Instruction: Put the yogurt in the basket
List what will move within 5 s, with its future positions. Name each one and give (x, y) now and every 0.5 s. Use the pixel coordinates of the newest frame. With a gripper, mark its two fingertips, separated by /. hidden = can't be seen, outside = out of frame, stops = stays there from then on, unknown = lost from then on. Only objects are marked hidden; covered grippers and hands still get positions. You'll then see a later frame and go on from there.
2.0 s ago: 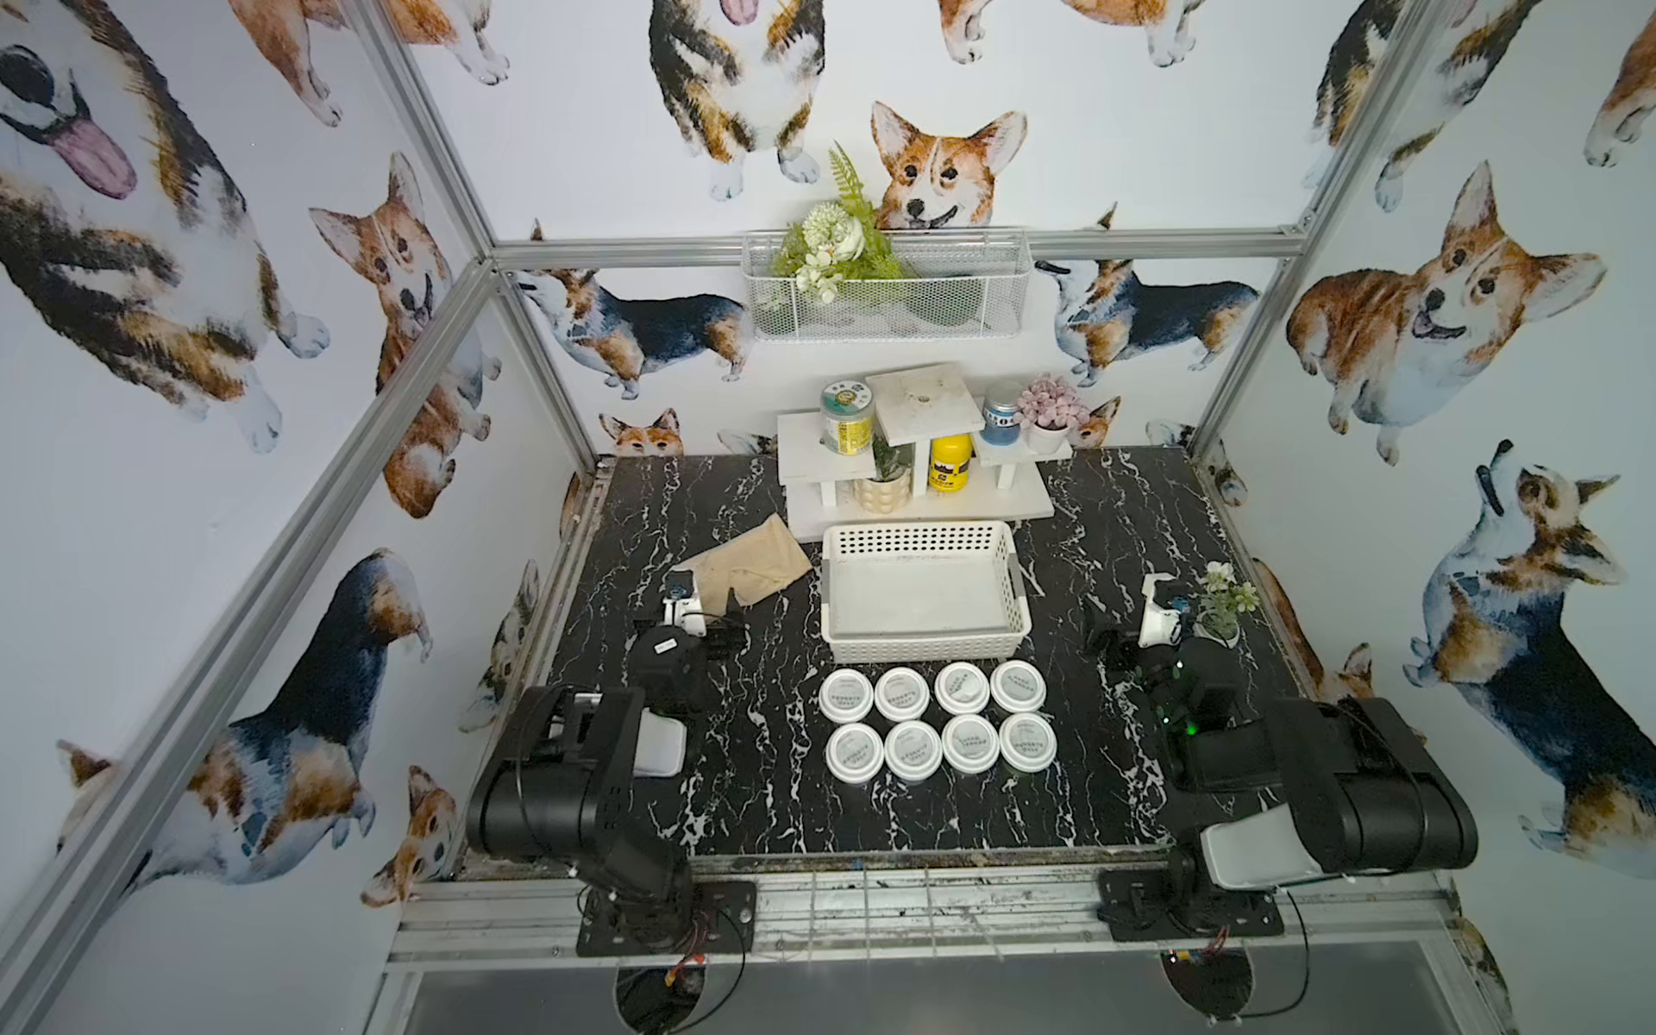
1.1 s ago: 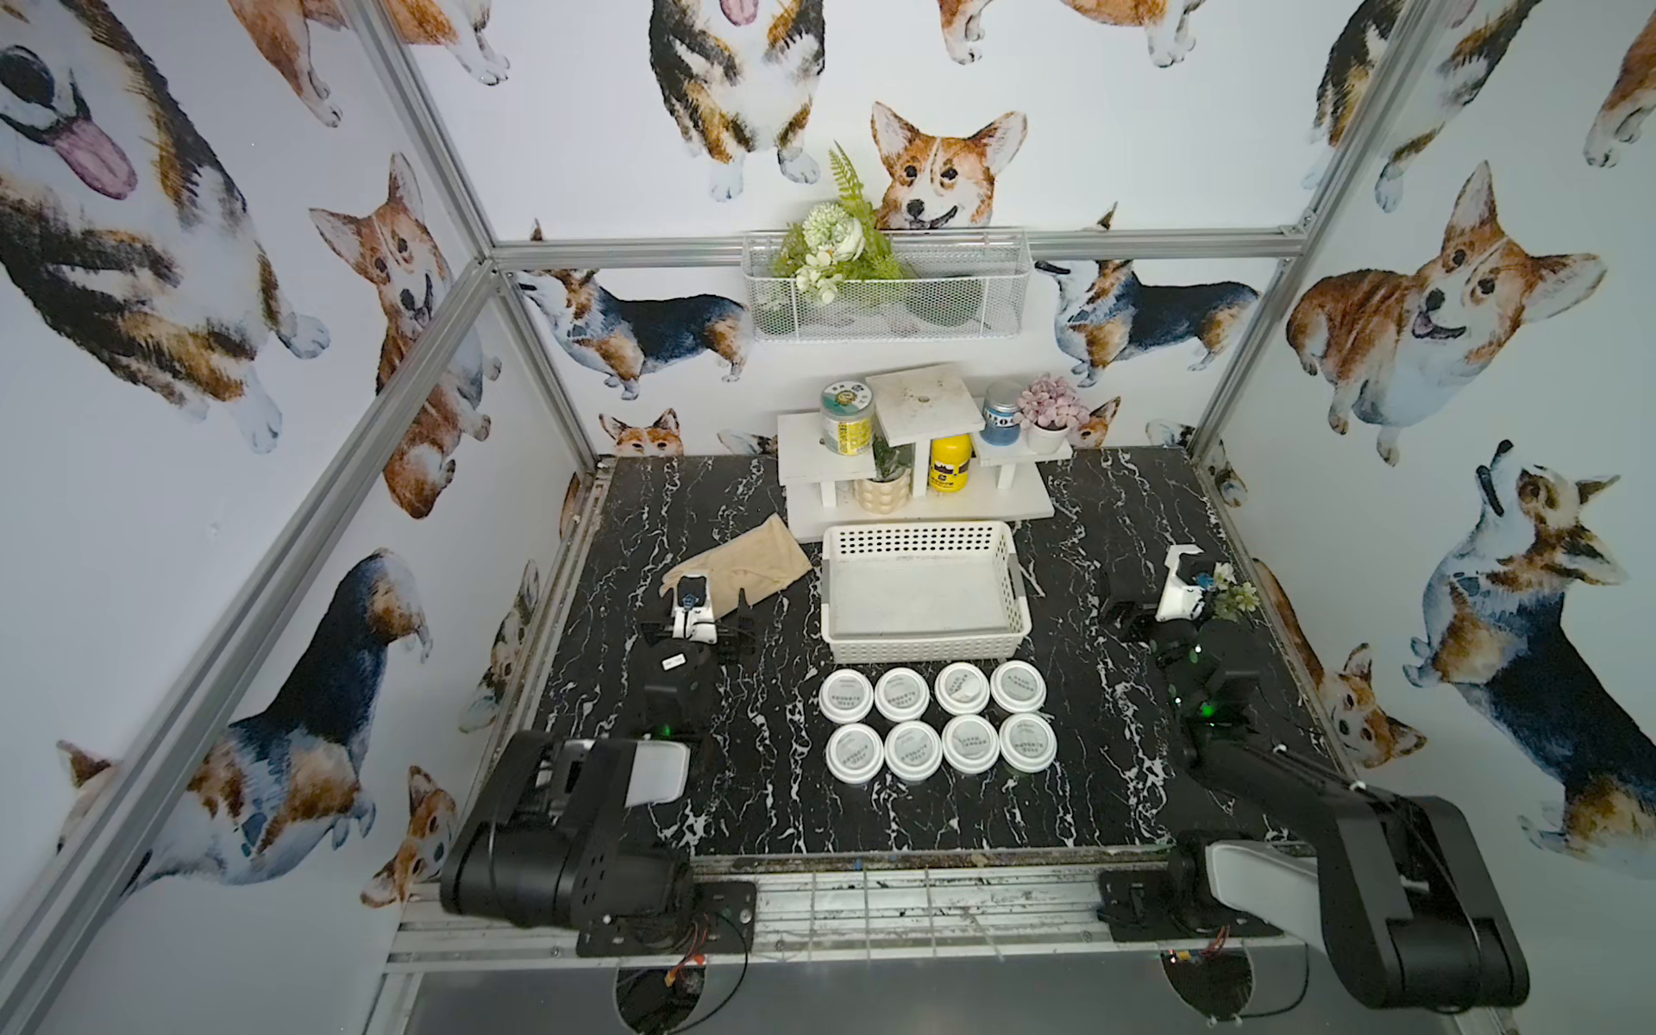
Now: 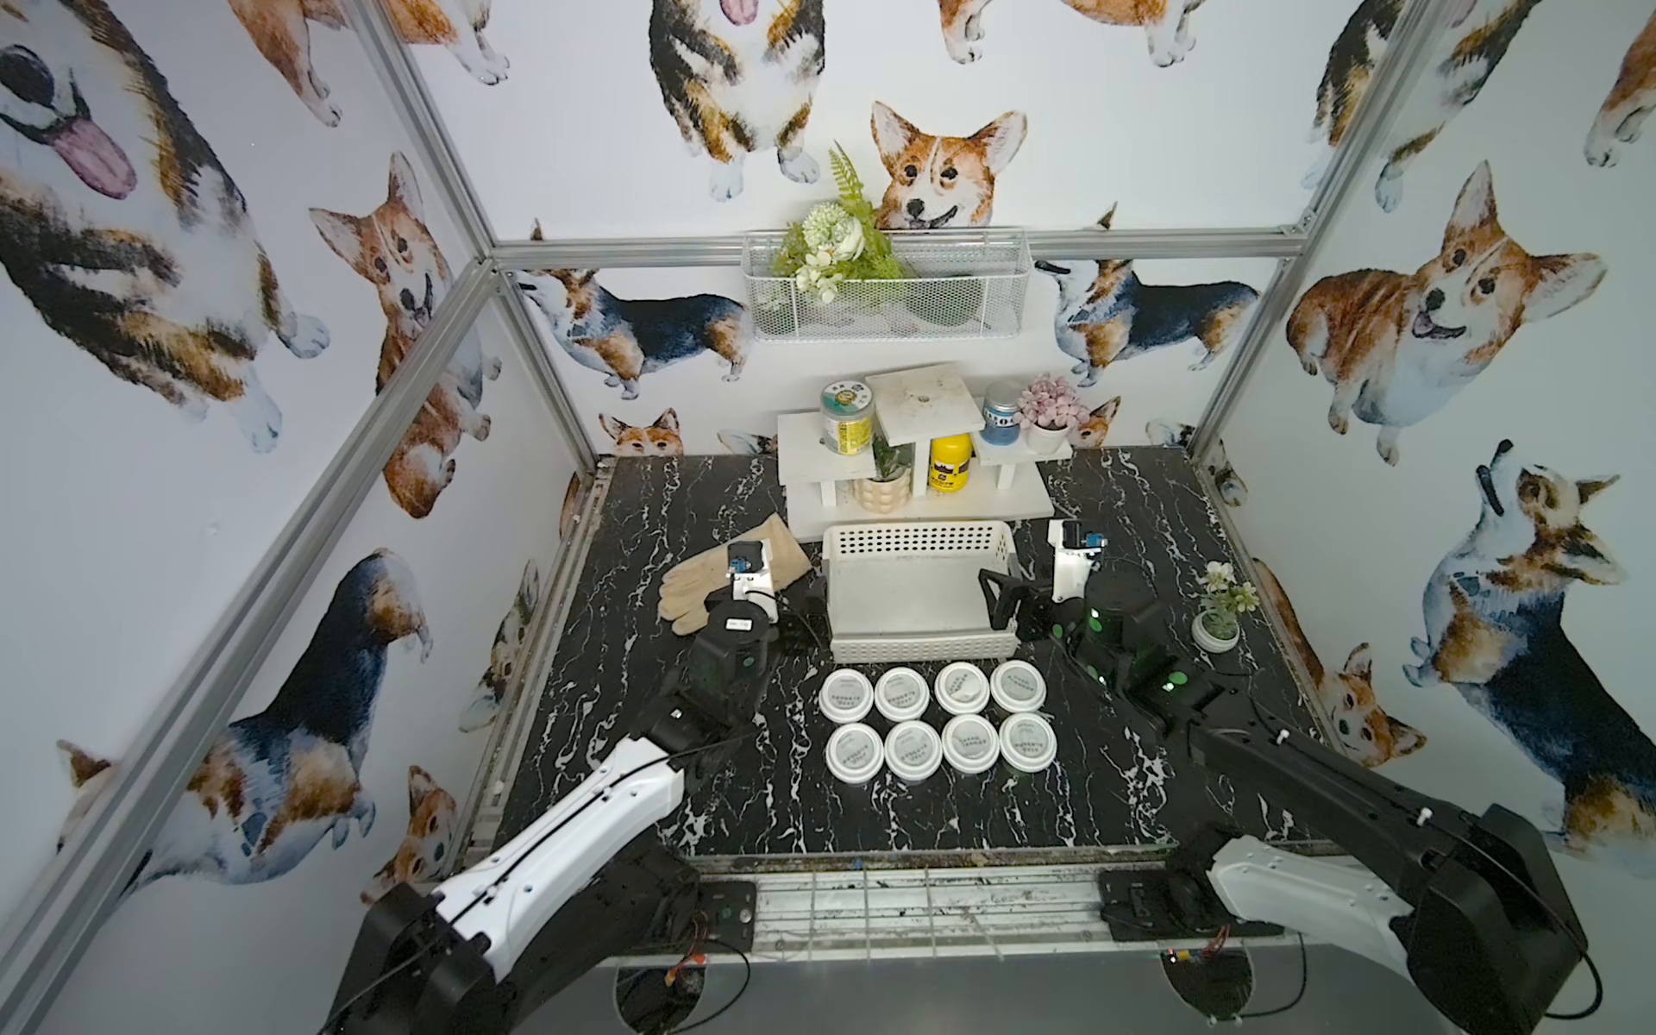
white-lidded yogurt cup: (846, 696) (846, 696) (846, 696) (846, 696) (846, 696) hidden hidden hidden hidden (856, 641) (862, 585)
left gripper: (714, 593)/(812, 595) (730, 590)/(831, 585) (755, 616)/(833, 616) (801, 663)/(857, 657) (816, 692)/(873, 686) (818, 701)/(877, 697) (819, 701)/(876, 700) (821, 691)/(876, 691) (824, 672)/(880, 672) (828, 640)/(884, 641) (835, 581)/(890, 583)

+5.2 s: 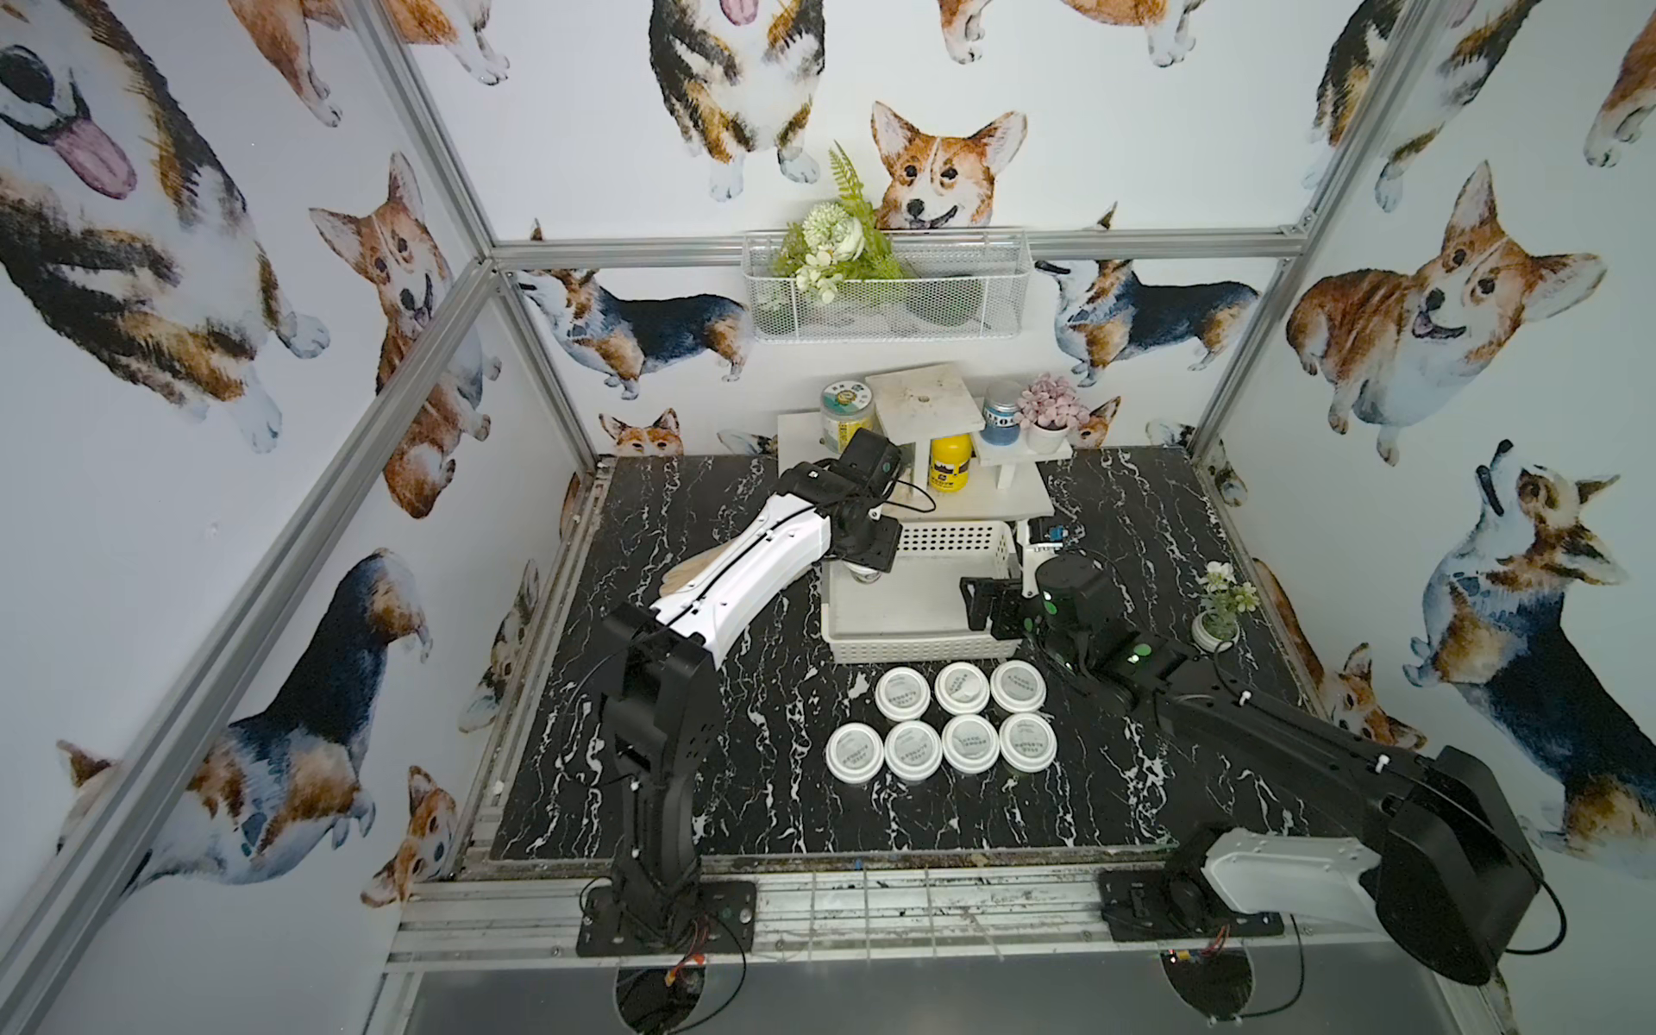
left gripper: (838, 554)/(893, 556) (844, 561)/(895, 564) (834, 558)/(886, 559) (825, 554)/(884, 554) (810, 556)/(868, 559) (788, 568)/(830, 576) (784, 572)/(812, 585) stops
right gripper: (963, 580)/(1027, 574) (960, 580)/(1025, 574) (958, 580)/(1023, 574) (957, 580)/(1022, 574) (969, 575)/(1023, 570) (996, 566)/(1024, 561) (1007, 564)/(1019, 559) (1012, 581)/(1025, 576) (1017, 597)/(1030, 591) (1017, 616)/(1032, 605) (981, 600)/(1019, 580)

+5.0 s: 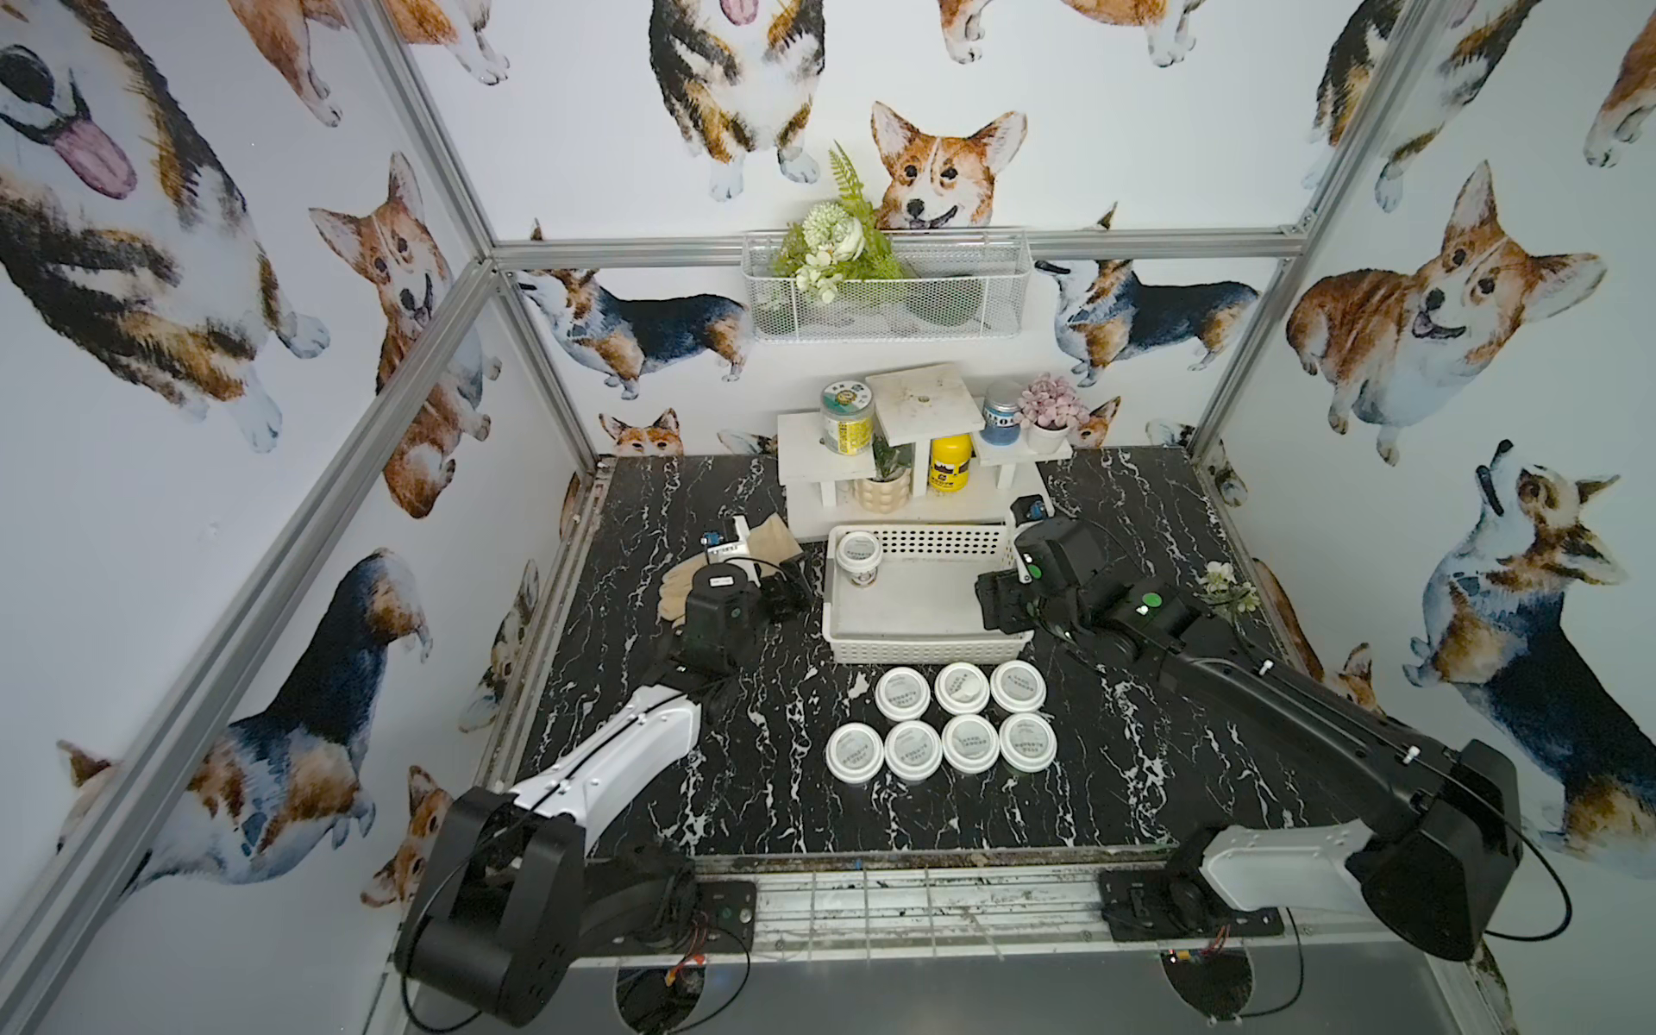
white-lidded yogurt cup: (900, 693) (900, 693) (900, 693) hidden hidden hidden hidden (898, 681) (904, 649) (914, 610) (924, 580)
right gripper: (981, 600)/(1019, 580) (933, 661)/(961, 624) (891, 710)/(912, 661) (882, 715)/(906, 666) (888, 717)/(906, 668) (890, 717)/(906, 669) (892, 717)/(906, 670) (891, 709)/(904, 662) (895, 671)/(908, 626) (904, 630)/(916, 586) (913, 598)/(924, 554)

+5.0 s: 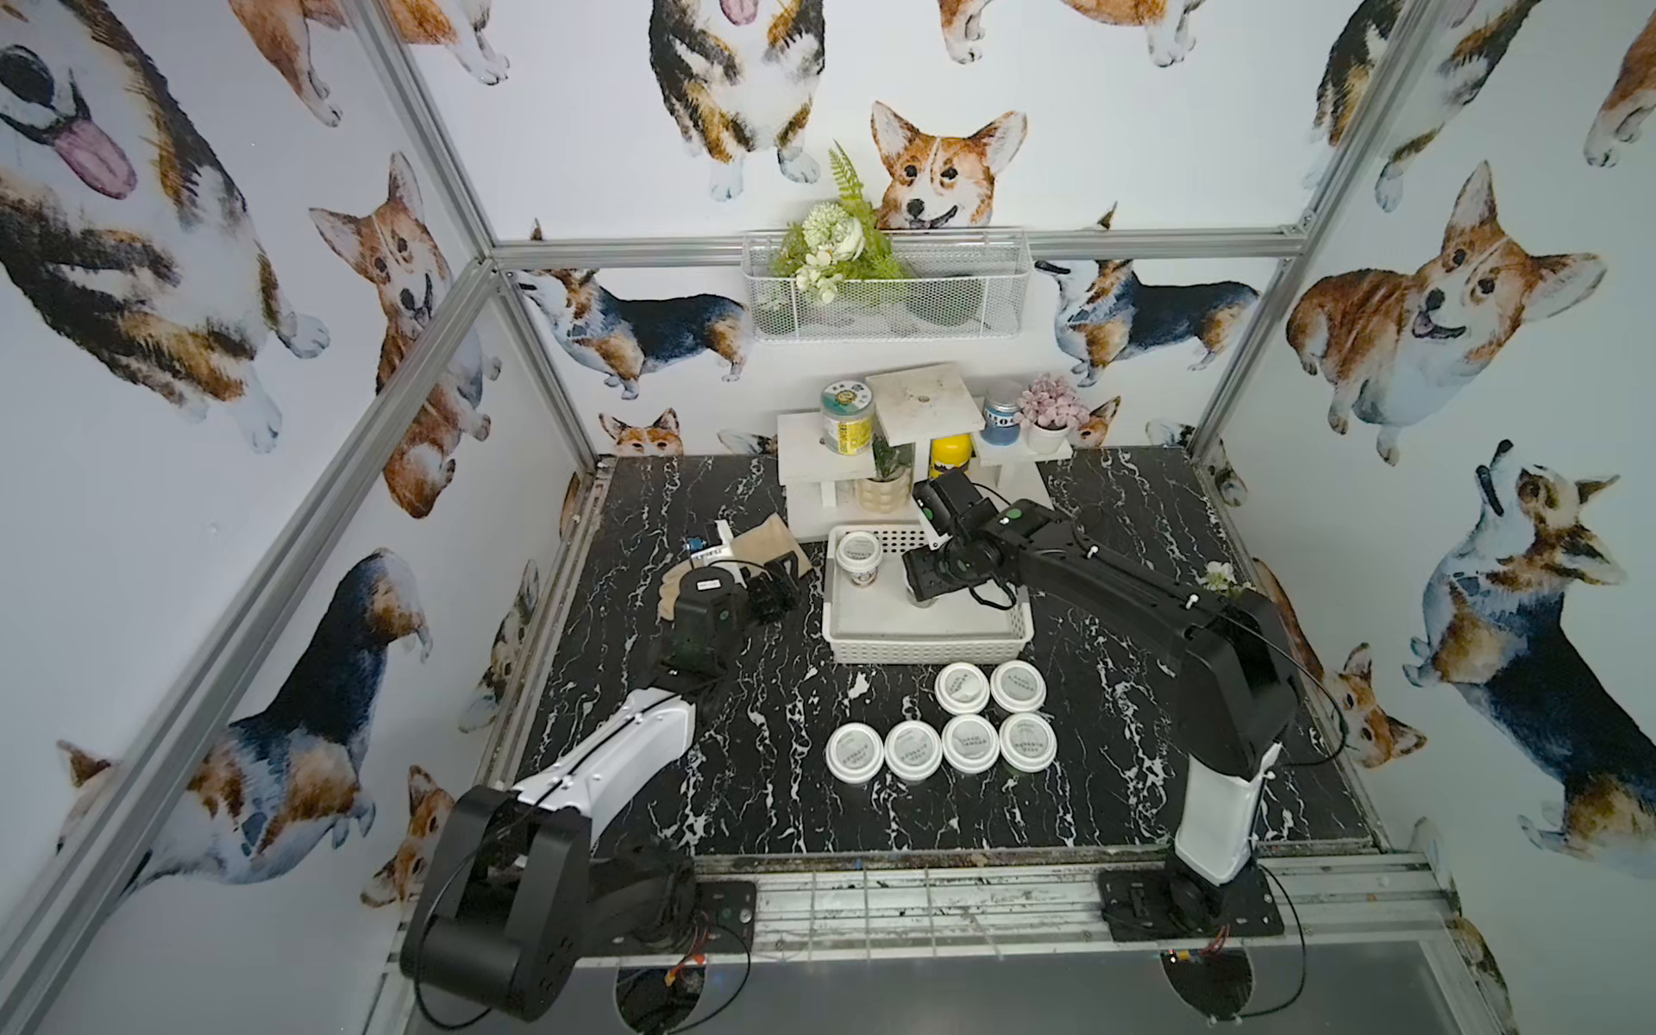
right gripper: (913, 598)/(924, 554) (900, 582)/(908, 538) (898, 579)/(906, 534) (896, 576)/(904, 530) (901, 582)/(908, 534) (913, 598)/(919, 546) (909, 595)/(914, 543) (904, 591)/(909, 539) (902, 589)/(907, 537) (906, 588)/(911, 536) (932, 640)/(942, 589)

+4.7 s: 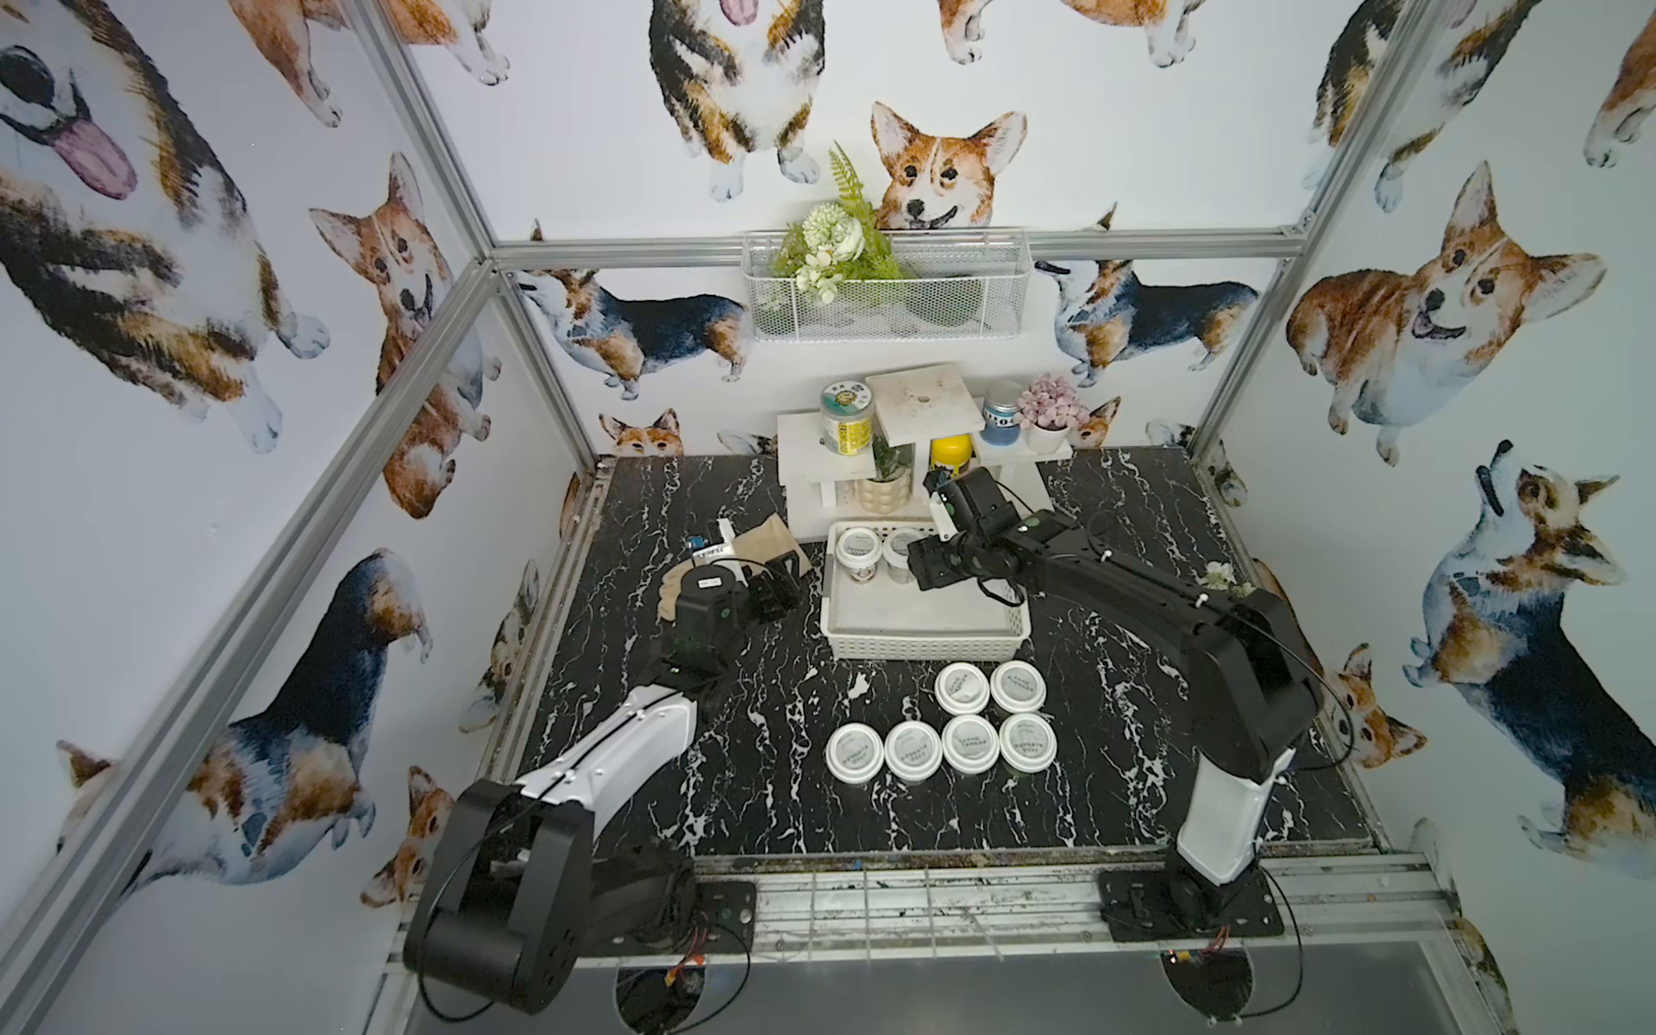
white-lidded yogurt cup: (960, 688) (960, 688) hidden hidden hidden (952, 686) (941, 670) (930, 638) (949, 596) (957, 576) (955, 564)
right gripper: (919, 590)/(924, 538) (944, 683)/(957, 634) (950, 714)/(965, 662) (951, 721)/(965, 667) (949, 720)/(962, 669) (945, 713)/(958, 666) (938, 696)/(951, 649) (930, 664)/(943, 618) (947, 619)/(955, 573) (952, 599)/(960, 553) (947, 587)/(957, 540)

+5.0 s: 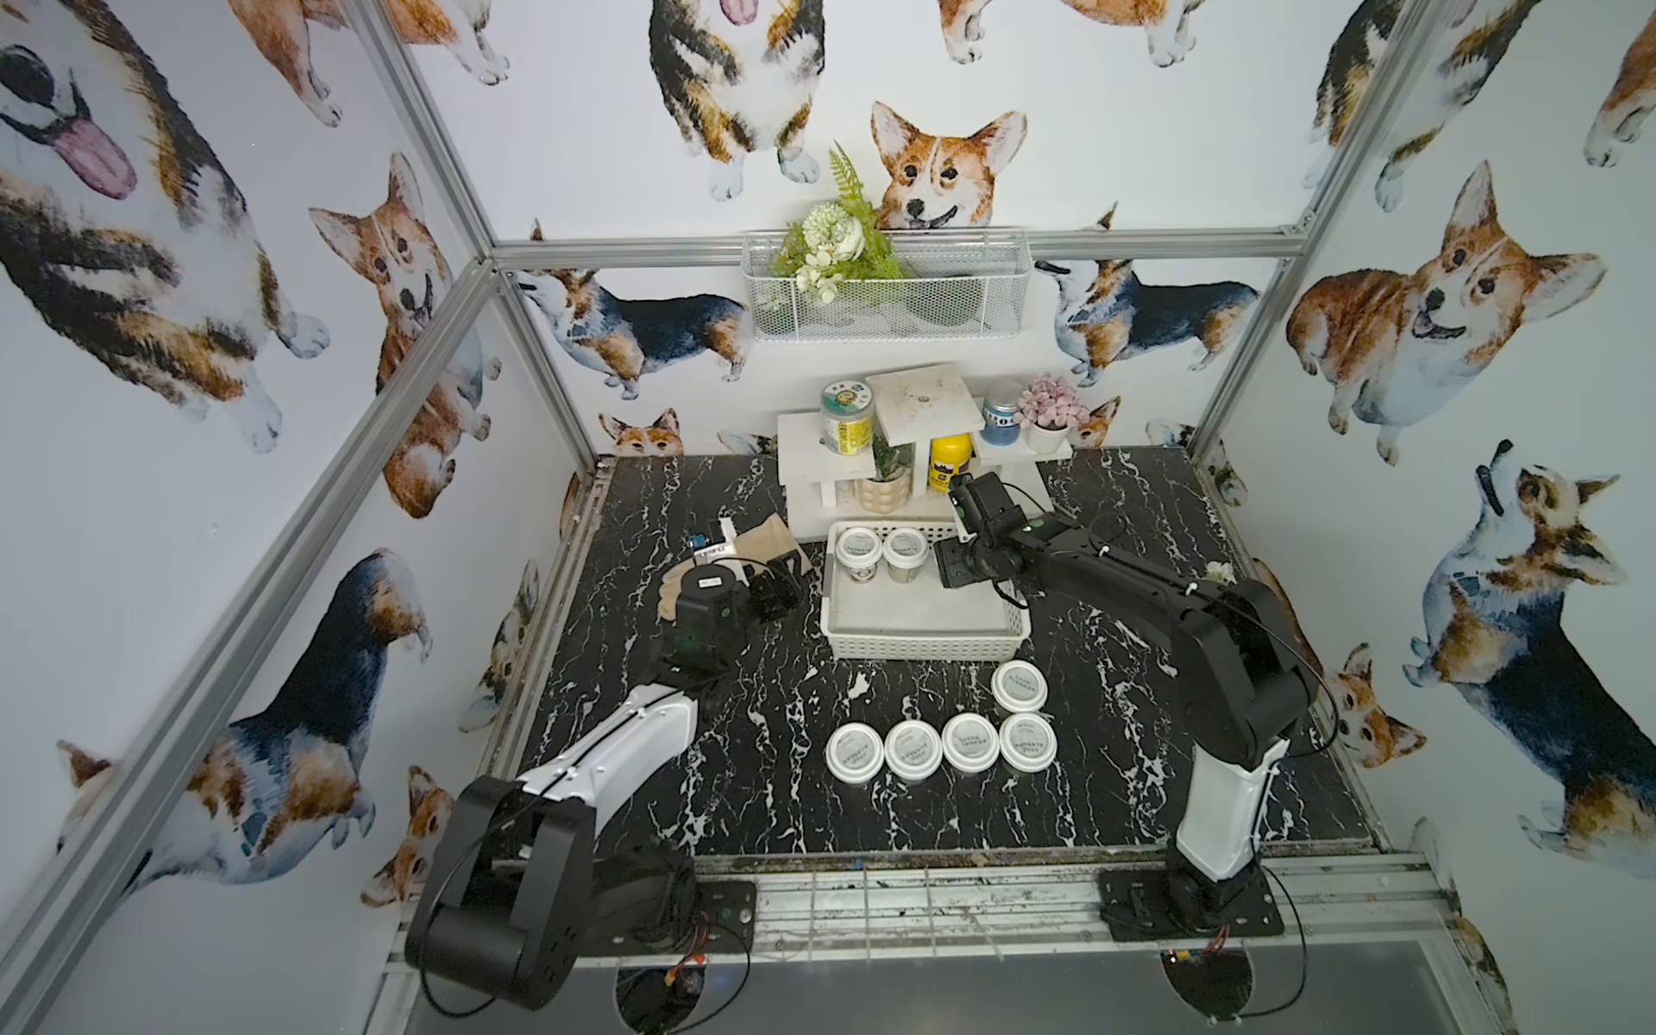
right gripper: (947, 587)/(957, 541) (944, 580)/(955, 533) (943, 575)/(953, 530) (941, 572)/(952, 527) (938, 574)/(953, 524) (944, 569)/(958, 520) (972, 594)/(985, 545) (1003, 661)/(1019, 610) (1007, 701)/(1024, 649) (1006, 714)/(1023, 662) (1004, 717)/(1019, 665)

